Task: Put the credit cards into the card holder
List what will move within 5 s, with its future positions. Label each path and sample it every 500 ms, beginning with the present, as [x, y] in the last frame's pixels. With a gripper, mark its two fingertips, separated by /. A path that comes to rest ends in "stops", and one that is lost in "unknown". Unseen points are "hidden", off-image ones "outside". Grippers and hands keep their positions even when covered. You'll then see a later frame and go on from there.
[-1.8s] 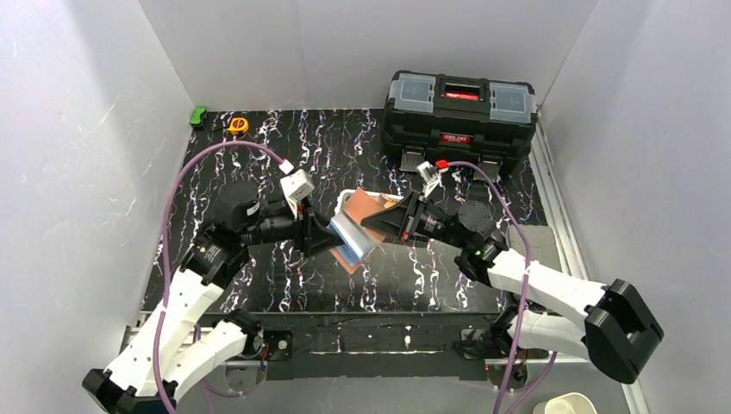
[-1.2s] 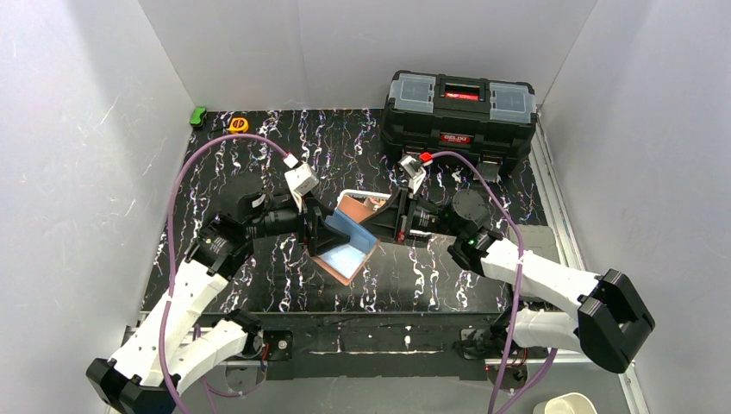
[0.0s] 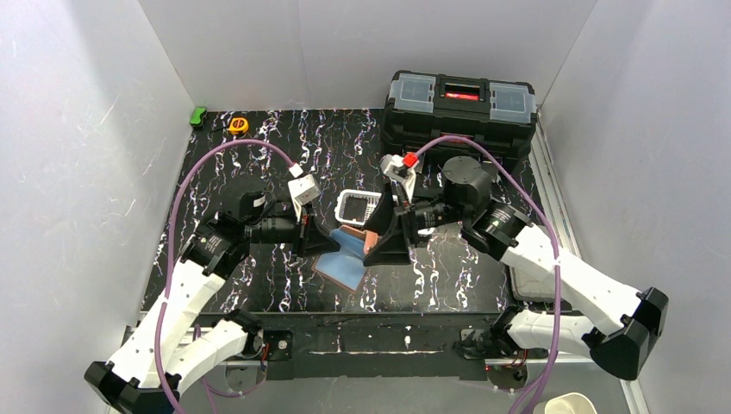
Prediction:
brown card holder with blue sleeves: [346, 258] [347, 257] [352, 272] [354, 284] [353, 282] [360, 280] [365, 278] [369, 279] [368, 283] [362, 287] [358, 287]
left gripper: [340, 245]/[338, 248] [342, 250]/[339, 253] [341, 259]/[337, 262] [332, 267]/[326, 272] [323, 271]/[313, 279] [316, 276]/[305, 283] [311, 276]/[300, 284] [308, 275]/[299, 283] [309, 278]/[299, 285] [312, 280]/[302, 287] [319, 283]/[309, 289]
right gripper: [367, 226]/[363, 264] [366, 240]/[356, 262] [364, 263]/[362, 269] [364, 279]/[363, 284] [362, 279]/[360, 283] [371, 277]/[370, 283] [369, 278]/[375, 285] [356, 284]/[372, 291] [348, 291]/[365, 300] [344, 299]/[361, 298] [340, 301]/[359, 294]

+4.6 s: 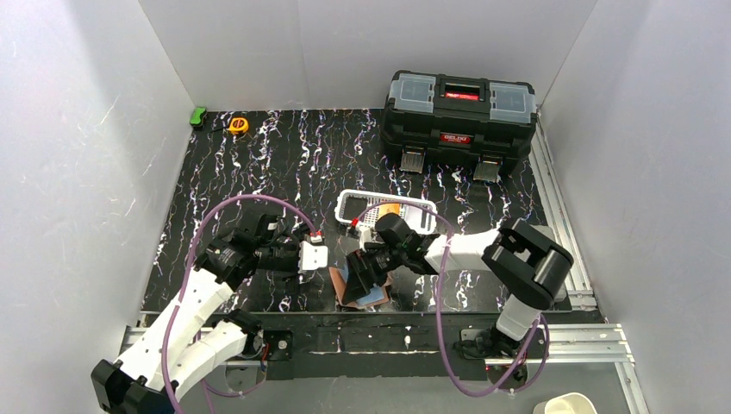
brown card holder with blue sleeves: [361, 287] [358, 287] [358, 288] [353, 288] [346, 289] [346, 289] [349, 288] [357, 286] [360, 282] stops
left gripper: [313, 280]/[303, 287] [320, 283]/[310, 290] [328, 287]/[321, 293] [326, 286]/[320, 292] [322, 286]/[315, 293] [321, 287]/[314, 294] [319, 285]/[312, 291] [314, 277]/[304, 283] [315, 270]/[299, 281] [324, 239]/[298, 257] [342, 198]/[319, 216]
right gripper: [344, 300]/[361, 297] [340, 301]/[359, 294] [338, 302]/[358, 294] [337, 302]/[355, 292] [334, 303]/[351, 291] [331, 298]/[348, 285] [336, 297]/[353, 283] [336, 286]/[351, 275] [334, 261]/[346, 254] [367, 206]/[376, 206] [373, 191]/[384, 194]

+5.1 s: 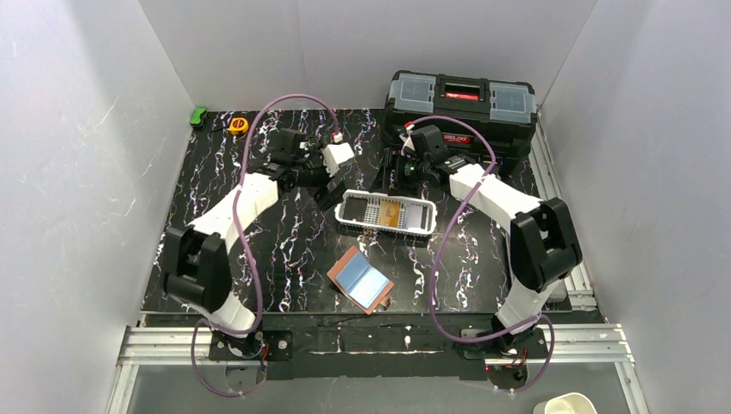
left gripper: [345, 191]/[323, 209] [354, 191]/[335, 203] [367, 208]/[354, 216] [370, 211]/[356, 217] [373, 211]/[357, 217] [375, 211]/[358, 218] [378, 211]/[360, 218] stops
right gripper: [375, 189]/[385, 192] [368, 187]/[381, 191] [388, 199]/[403, 205] [387, 203]/[401, 209] [386, 208]/[400, 213] stops

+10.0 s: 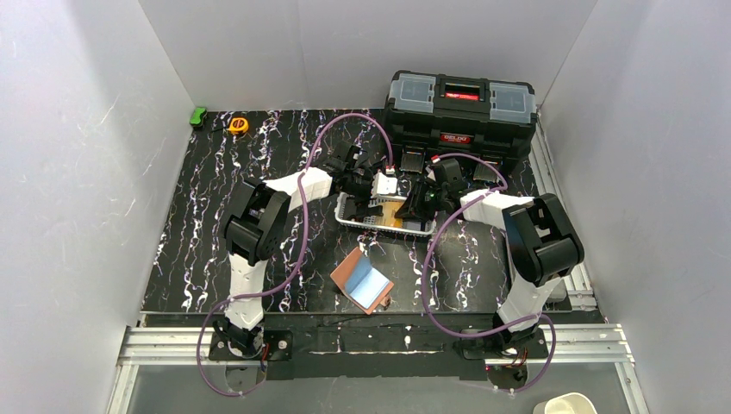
orange credit card: hidden hidden [389, 213] [389, 213] [389, 213] [389, 213] [389, 212] [380, 211] [371, 213] [370, 213] [364, 210]
left gripper: [382, 212]/[361, 218] [382, 212]/[361, 218] [375, 206]/[355, 214] [372, 204]/[356, 217] [377, 200]/[360, 205] [378, 196]/[371, 196] [378, 196]/[372, 196] [378, 194]/[372, 194] [377, 194]/[373, 195] [382, 194]/[376, 195] [385, 193]/[379, 194]
right gripper: [394, 215]/[404, 218] [396, 213]/[404, 215] [393, 203]/[398, 207] [391, 200]/[395, 204] [392, 204]/[396, 206] [392, 204]/[396, 207] [393, 205]/[397, 208] [392, 206]/[402, 209] [392, 207]/[403, 210] [392, 206]/[401, 209] [394, 203]/[398, 207]

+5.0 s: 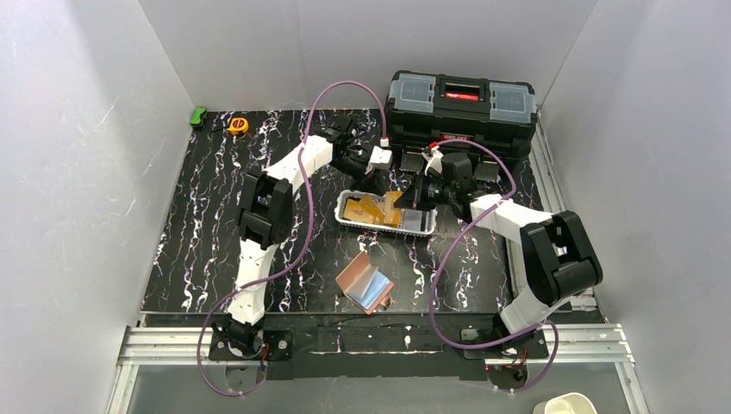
orange credit card: [394, 207] [404, 202] [400, 196] [396, 189] [395, 181] [393, 181] [390, 180] [389, 180] [384, 181] [384, 177] [385, 175]
left gripper: [385, 193]/[379, 194] [383, 191]/[376, 193] [388, 192]/[377, 201] [383, 183]/[379, 190] [386, 186]/[385, 194] [385, 188]/[382, 193] [380, 182]/[376, 188] [377, 182]/[374, 186] [372, 182]/[369, 186] [371, 177]/[370, 180] [372, 175]/[371, 178]
right gripper: [394, 204]/[397, 207] [405, 198]/[407, 202] [401, 193]/[404, 197] [397, 187]/[401, 191] [396, 180]/[400, 183] [397, 180]/[399, 185] [400, 180]/[398, 188] [405, 180]/[398, 191] [408, 185]/[401, 195] [412, 181]/[407, 190] [412, 177]/[409, 186]

